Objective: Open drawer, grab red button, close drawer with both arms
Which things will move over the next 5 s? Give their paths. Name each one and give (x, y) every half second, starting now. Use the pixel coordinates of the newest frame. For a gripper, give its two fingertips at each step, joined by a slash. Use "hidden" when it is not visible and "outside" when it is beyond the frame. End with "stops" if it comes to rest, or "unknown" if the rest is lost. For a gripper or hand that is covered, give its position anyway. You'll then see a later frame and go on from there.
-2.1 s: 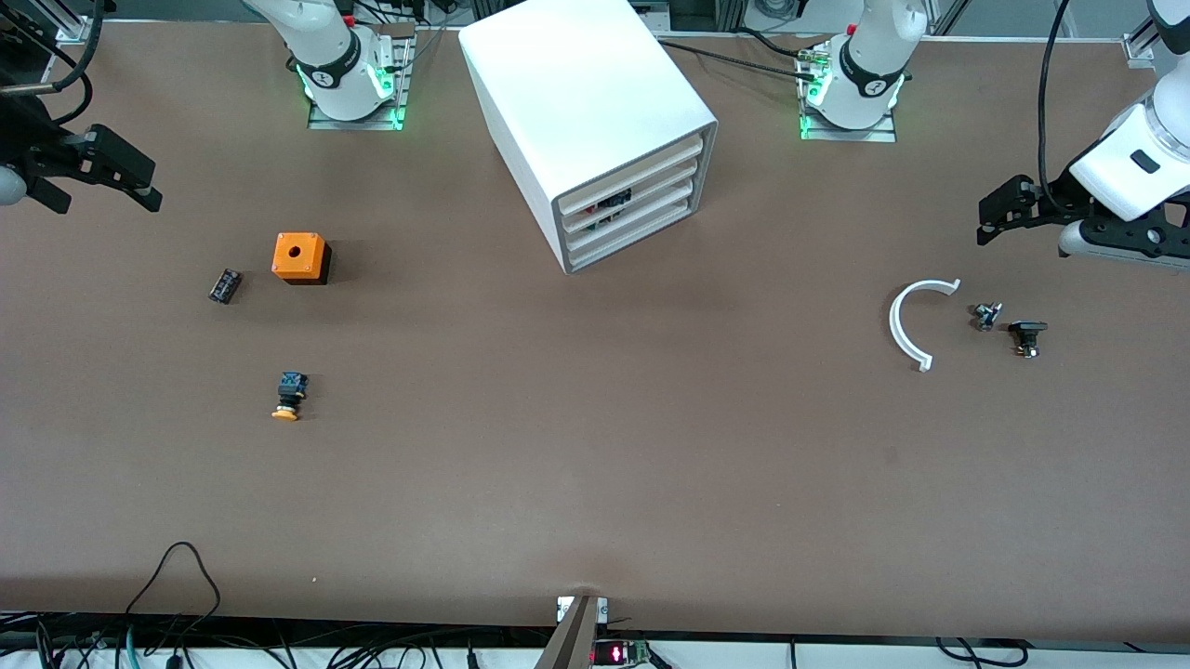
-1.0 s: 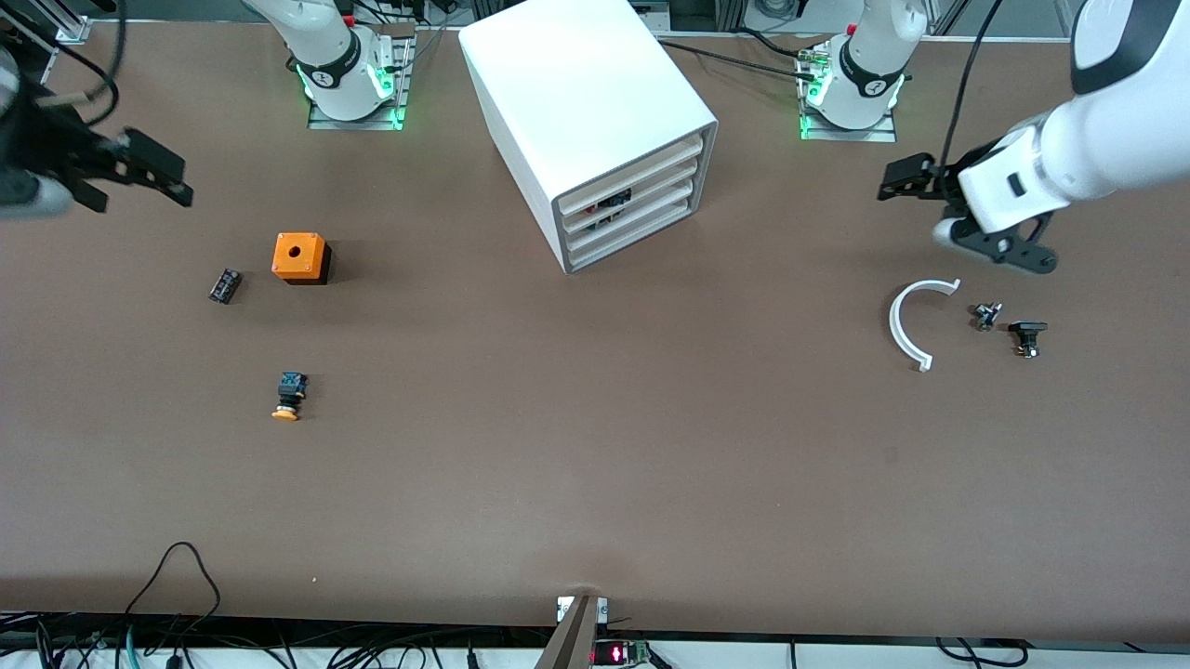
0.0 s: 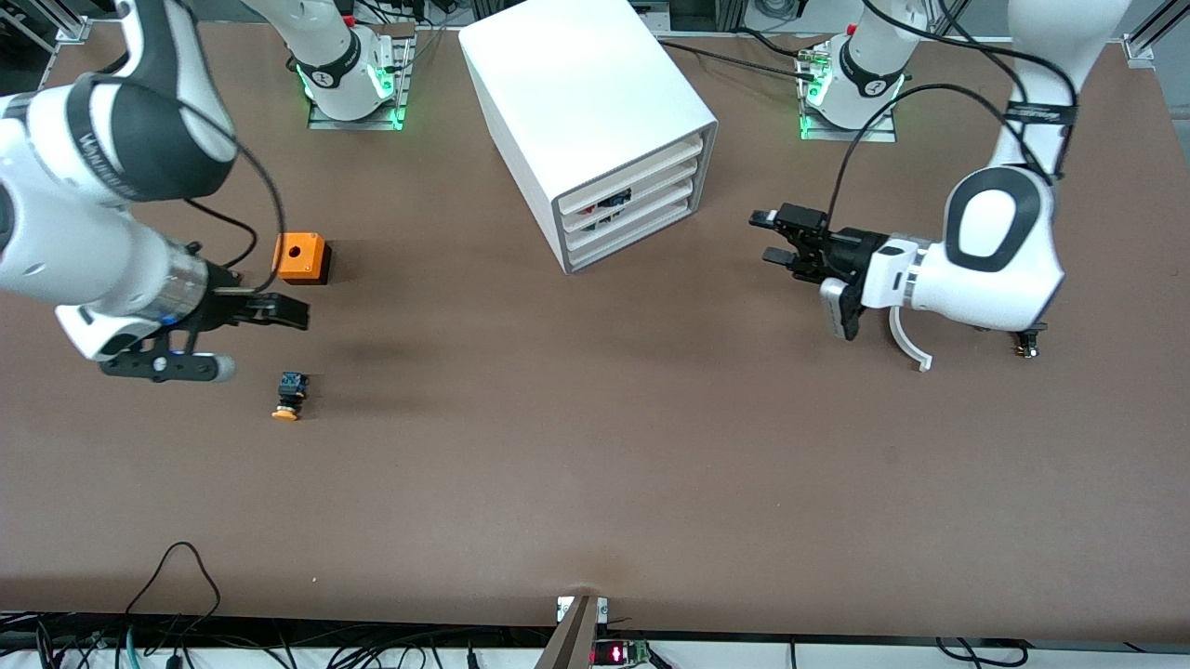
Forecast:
white top drawer: (604, 126) (604, 126) (604, 126) (604, 126) (605, 129) (616, 153) (642, 208) (653, 230) stops
red push button: (610, 201) (610, 201) (610, 201) (610, 201) (611, 203) (621, 221) (647, 274) (654, 294) stops
robot's left gripper: (750, 219)/(762, 252) (702, 204)/(703, 228) (664, 190)/(665, 209) (649, 177)/(649, 190) (649, 184)/(649, 189) (662, 211)/(662, 217) (695, 269)/(696, 274) (702, 281)/(703, 291) (718, 281)/(725, 309) (764, 284)/(779, 314) (798, 296)/(818, 328)
robot's right gripper: (240, 319)/(304, 323) (289, 339)/(353, 344) (354, 333)/(413, 353) (405, 315)/(454, 351) (477, 296)/(520, 338) (558, 276)/(594, 319) (614, 262)/(646, 304) (643, 257)/(674, 297) (656, 257)/(686, 294) (669, 266)/(687, 287) (672, 273)/(684, 288)

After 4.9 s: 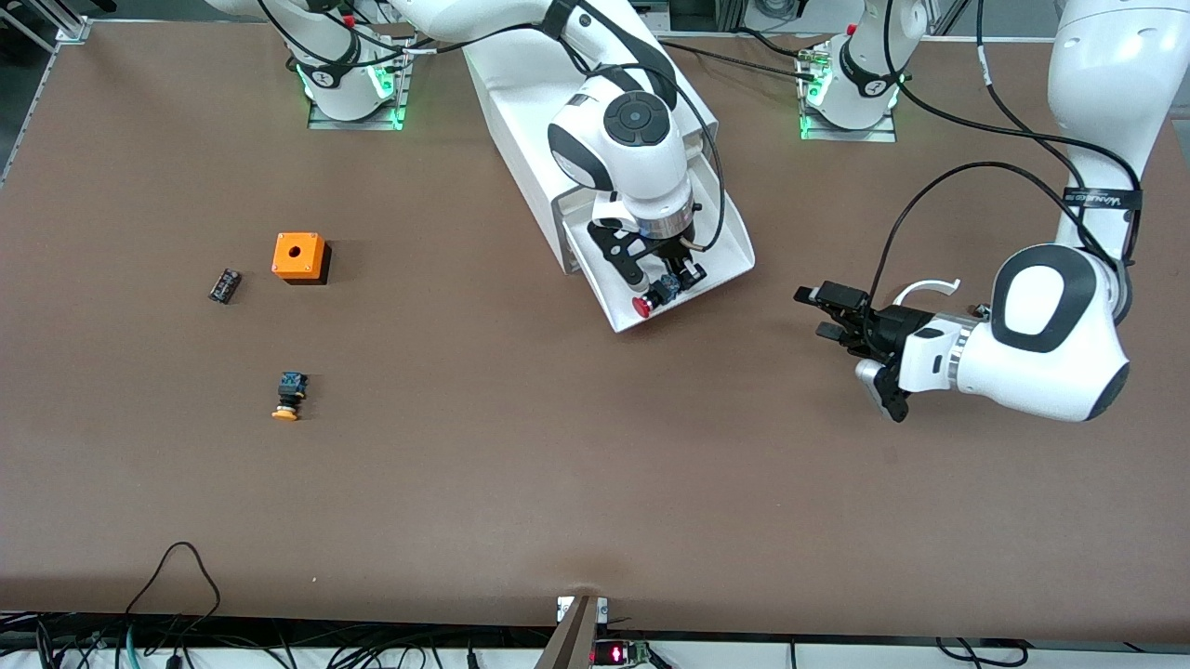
white top drawer: (653, 230) (653, 230) (653, 230) (653, 230) (653, 230) (653, 230) (653, 230) (647, 220) (631, 188) (616, 156) (608, 138)
red push button: (656, 295) (641, 302) (600, 321) (530, 331) hidden (359, 412) stops
robot's left gripper: (796, 294)/(816, 327) (803, 300)/(828, 329) (788, 297)/(841, 316) (767, 316)/(828, 319) (775, 345)/(837, 341) (697, 358)/(745, 336) (673, 335)/(721, 313) (651, 311)/(699, 292) (634, 284)/(681, 266) (619, 252)/(666, 234) (611, 233)/(657, 213)
robot's right gripper: (673, 272)/(685, 286) (663, 276)/(675, 292) (615, 293)/(631, 308) (513, 301)/(534, 310) (407, 356)/(429, 358) (344, 381)/(364, 382) (344, 376)/(362, 378) (343, 375)/(368, 378) (317, 385)/(368, 390) (262, 363)/(319, 366) (167, 300)/(232, 301)

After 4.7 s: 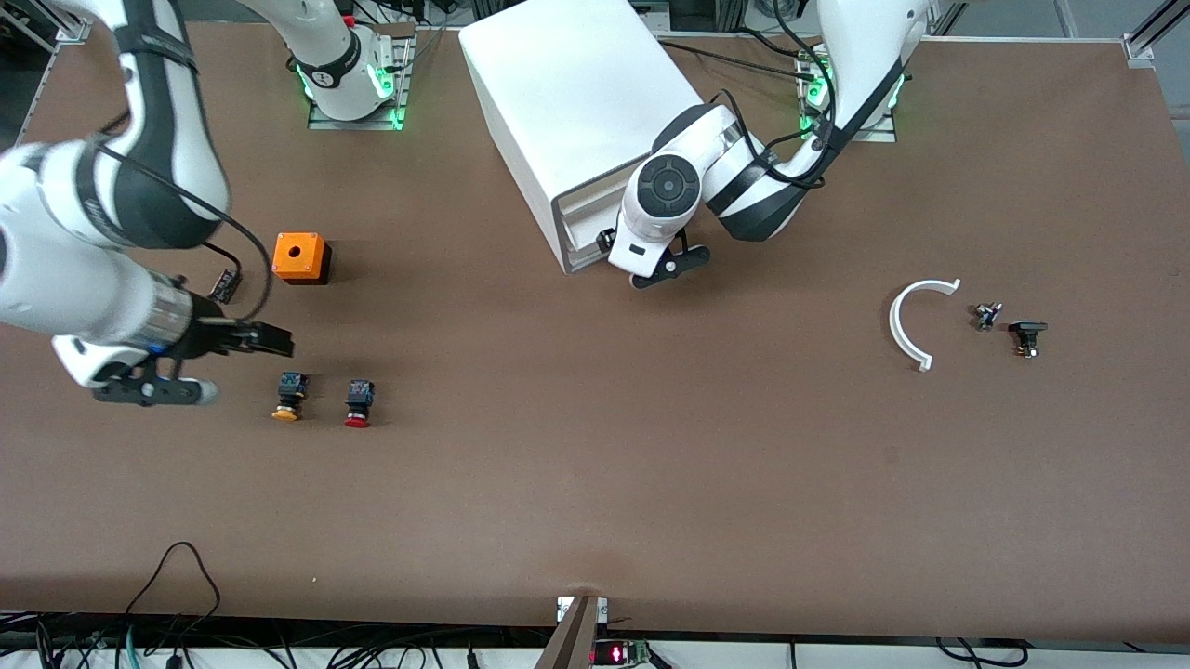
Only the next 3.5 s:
robot's left gripper: (615, 241)/(661, 222) (608, 228)/(655, 209) (606, 221)/(652, 203) (606, 227)/(654, 212) (691, 266)/(749, 265) (810, 280)/(876, 291) (954, 261)/(1029, 277) (972, 244)/(1044, 256)
robot's right gripper: (227, 347)/(286, 350) (145, 272)/(212, 273) (105, 216)/(178, 217) (103, 214)/(177, 214) (102, 214)/(176, 214) (87, 213)/(165, 213) stops

